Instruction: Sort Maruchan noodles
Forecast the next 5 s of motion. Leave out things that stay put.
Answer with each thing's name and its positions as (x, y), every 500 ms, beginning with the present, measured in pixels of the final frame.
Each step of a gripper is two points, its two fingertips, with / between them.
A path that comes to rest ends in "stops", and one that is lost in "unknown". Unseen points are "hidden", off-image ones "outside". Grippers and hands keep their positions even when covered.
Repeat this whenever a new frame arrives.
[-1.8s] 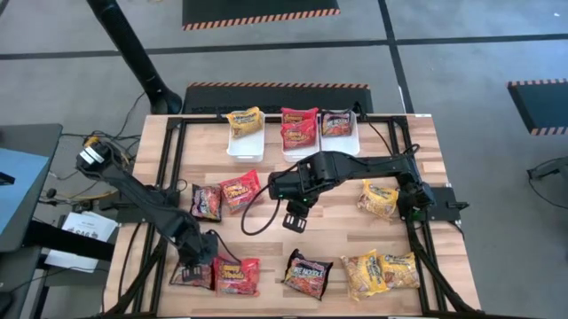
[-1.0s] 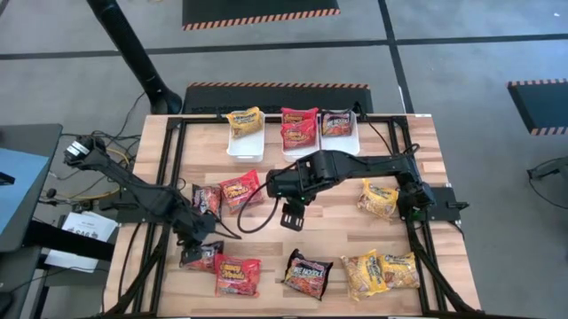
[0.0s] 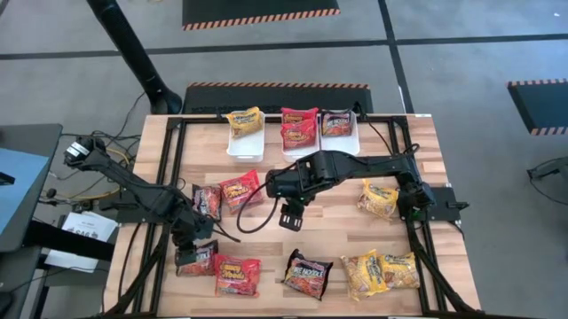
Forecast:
black noodle packet: (197, 259) (197, 259) (198, 260) (198, 263) (199, 266) (199, 267) (202, 250) (211, 229) (224, 222) (236, 223) (244, 221)
robot's left gripper: (189, 254)/(190, 260) (199, 250)/(200, 257) (197, 249)/(199, 255) (199, 252)/(201, 259) (199, 253)/(201, 260) (202, 254)/(202, 255) (202, 237)/(202, 237) (211, 226)/(211, 226) (222, 219)/(222, 219) (242, 217)/(242, 217) (245, 216)/(245, 216)
robot's right gripper: (286, 213)/(291, 200) (286, 221)/(291, 207) (287, 228)/(292, 214) (287, 228)/(291, 214) (286, 228)/(291, 214) (285, 227)/(290, 213) (281, 215)/(287, 202) (280, 203)/(287, 191) (280, 198)/(287, 186) (280, 200)/(287, 188) (283, 190)/(289, 178)

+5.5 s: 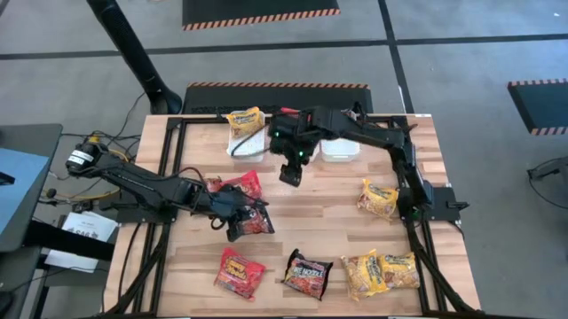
black noodle packet: (251, 220) (255, 214) (257, 208) stops
robot's left gripper: (251, 216)/(251, 216) (254, 210)/(254, 210) (255, 205)/(255, 205) stops
robot's right gripper: (285, 179)/(289, 168) (279, 159)/(282, 151) (283, 162)/(286, 156) (294, 187)/(295, 180) (302, 184)/(301, 174) (322, 179)/(324, 170) (319, 198)/(321, 191) (295, 208)/(297, 202) (282, 201)/(285, 195) (268, 201)/(271, 195) (266, 204)/(270, 197)

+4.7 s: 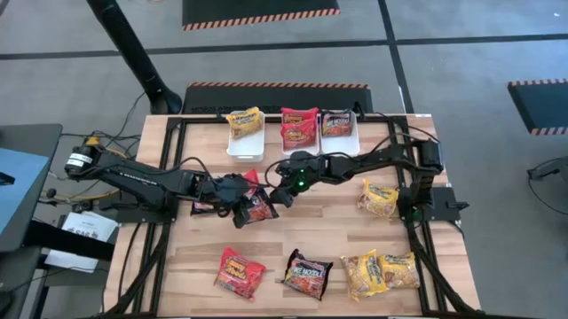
black noodle packet: (257, 207) (260, 203) (262, 199) (265, 196) (280, 180) (314, 153) (337, 132) (337, 124) (337, 126) (337, 131) (338, 136)
robot's left gripper: (254, 204)/(254, 204) (258, 200)/(258, 200) (261, 195)/(261, 195) (264, 193)/(264, 193) (259, 173)/(259, 173) (252, 157)/(252, 157) (251, 151)/(251, 151) (250, 150)/(250, 150) stops
robot's right gripper: (265, 203)/(269, 196) (265, 203)/(270, 197) (264, 201)/(268, 197) (267, 200)/(268, 200) (283, 184)/(284, 184) (317, 155)/(317, 155) (342, 130)/(342, 130) (338, 124)/(338, 123) (337, 129)/(338, 128) (339, 129)/(345, 126) (346, 131)/(354, 128)

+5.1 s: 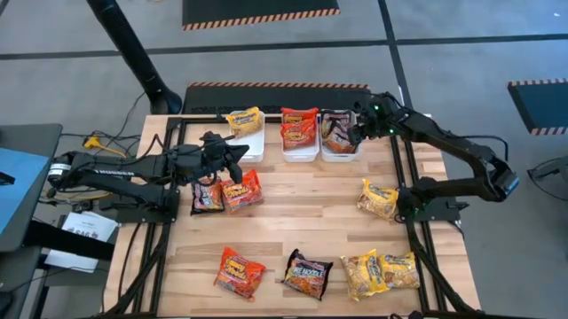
robot's right gripper: (347, 132)/(354, 129) (336, 144)/(343, 141) (333, 140)/(340, 136) (337, 154)/(345, 151) (338, 143)/(346, 140) (341, 149)/(350, 145) (342, 152)/(350, 148) (341, 141)/(350, 138) (341, 139)/(350, 135) (340, 135)/(348, 130) (328, 143)/(335, 139)

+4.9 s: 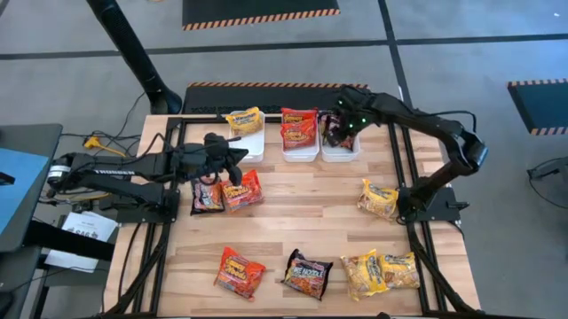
robot's left gripper: (249, 151)/(249, 151) (252, 158)/(253, 159) (237, 149)/(238, 151) (231, 160)/(231, 162) (228, 164)/(229, 167) (227, 168)/(228, 170) stops
robot's right gripper: (330, 140)/(338, 136) (319, 158)/(326, 152) (303, 171)/(307, 164) (280, 191)/(284, 182) (258, 234)/(259, 225) (246, 258)/(248, 249) (244, 260)/(248, 249) (246, 257)/(250, 246) (248, 264)/(253, 252) (247, 266)/(252, 255) (246, 270)/(252, 259)

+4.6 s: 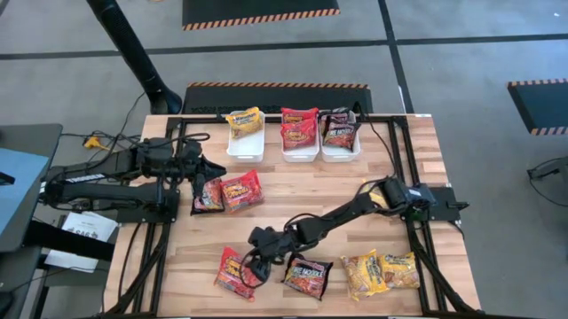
red noodle packet: (240, 273) (244, 270) (248, 268) (252, 265) (265, 231) (279, 187) (290, 152) (297, 137) stops
robot's left gripper: (226, 169)/(226, 171) (225, 170)/(226, 172) (225, 169)/(226, 171) (225, 168)/(226, 171) (223, 171)/(224, 173) (220, 173)/(222, 176) (219, 166)/(222, 170) (217, 162)/(221, 165) stops
robot's right gripper: (245, 267)/(250, 256) (245, 271)/(250, 260) (249, 268)/(249, 268) (258, 258)/(258, 258) (269, 230)/(269, 229) (284, 190)/(284, 189) (298, 143)/(298, 143) (308, 124)/(308, 123) (308, 127)/(308, 127) (305, 132)/(305, 132) (307, 135)/(307, 132)

